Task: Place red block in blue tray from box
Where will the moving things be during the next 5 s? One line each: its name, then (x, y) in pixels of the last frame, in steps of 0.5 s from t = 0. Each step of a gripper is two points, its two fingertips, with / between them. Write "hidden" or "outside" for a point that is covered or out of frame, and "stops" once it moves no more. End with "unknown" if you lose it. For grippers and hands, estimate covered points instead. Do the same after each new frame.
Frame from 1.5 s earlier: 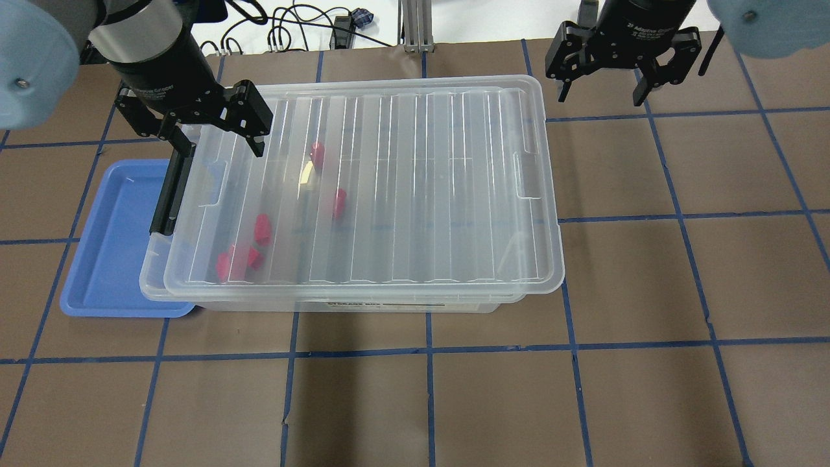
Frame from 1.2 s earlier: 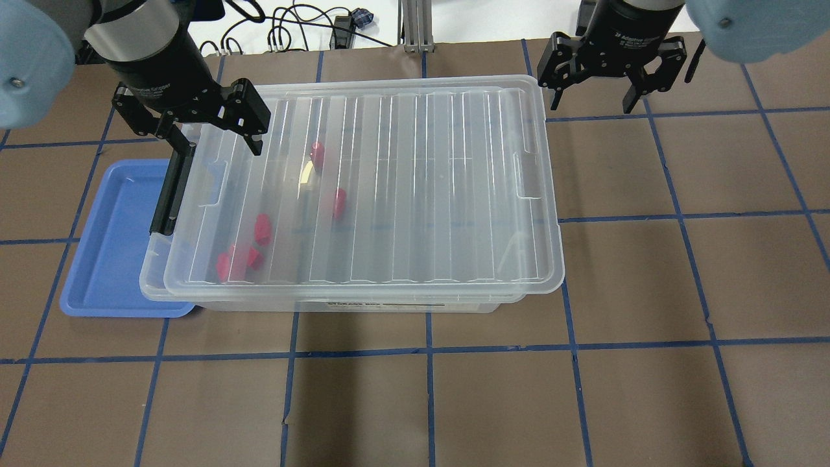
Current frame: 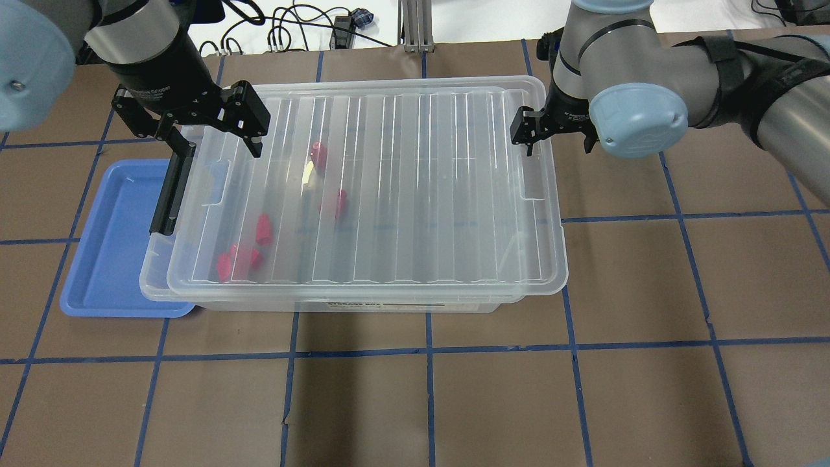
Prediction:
clear plastic lid: (372, 185) (397, 184) (422, 183) (445, 183) (468, 182) (490, 182) (502, 182) stops
robot's left gripper: (190, 154)/(257, 153) (191, 150)/(258, 150) (203, 169)/(267, 167) (211, 176)/(273, 173) (212, 167)/(269, 165) (208, 179)/(260, 174) (231, 205)/(280, 197) (239, 225)/(285, 216) (242, 232)/(287, 223) (245, 235)/(289, 226) (251, 236)/(291, 228)
robot's right gripper: (534, 152)/(588, 149) (555, 153)/(609, 146) (588, 143)/(644, 136) (621, 140)/(679, 136) (658, 140)/(718, 137) (669, 137)/(730, 134) (633, 103)/(696, 105) (575, 96)/(646, 102) (567, 111)/(638, 117) stops

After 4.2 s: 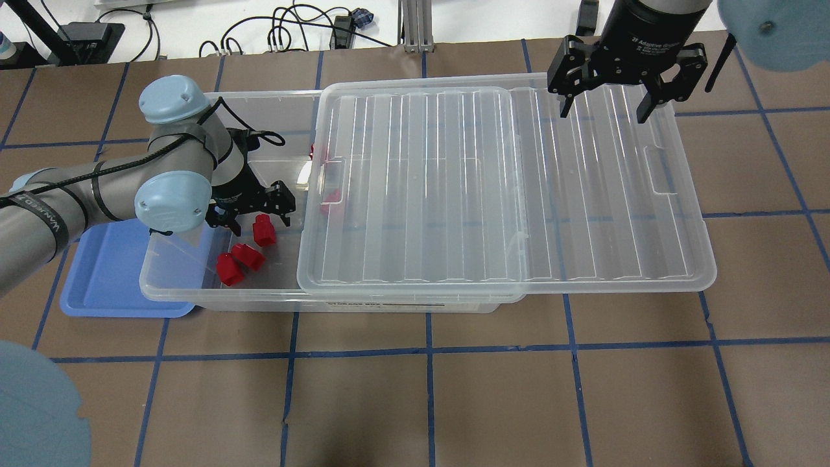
clear plastic lid: (502, 182) (502, 182) (502, 182) (502, 182) (502, 182) (502, 182) (502, 182) (502, 182) (495, 182) (471, 182) (416, 184)
red block: (263, 230) (263, 230) (263, 228) (263, 223) (251, 204) (214, 167) (157, 148) (99, 164) (93, 191) (109, 211) (130, 215)
robot's left gripper: (243, 233)/(288, 224) (246, 235)/(289, 228) (253, 235)/(292, 228) (266, 233)/(282, 230) (252, 209)/(270, 206) (211, 170)/(232, 168) (157, 148)/(180, 151) (94, 166)/(115, 169) (91, 194)/(109, 195) (111, 215)/(128, 216) (122, 213)/(138, 214)
robot's right gripper: (567, 112)/(637, 119) (567, 113)/(638, 119) (568, 113)/(638, 119) (568, 113)/(639, 118) (582, 109)/(653, 113) (688, 106)/(757, 105) (725, 144)/(788, 140) (712, 165)/(770, 160) (694, 170)/(749, 164) (665, 169)/(719, 162) (606, 166)/(661, 159)

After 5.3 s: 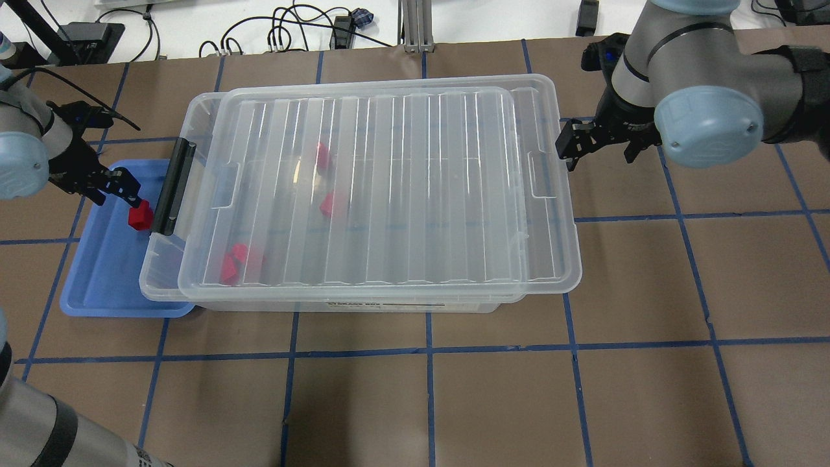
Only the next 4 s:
robot's left gripper: (108, 204)/(137, 205) (70, 162)/(119, 165) (135, 134)/(192, 137) (219, 149)/(282, 150) (208, 157)/(275, 157) (201, 152)/(269, 153) (195, 147)/(264, 148) stops
robot's right gripper: (574, 166)/(628, 160) (555, 158)/(609, 151) (564, 121)/(629, 115) (564, 111)/(636, 107) stops

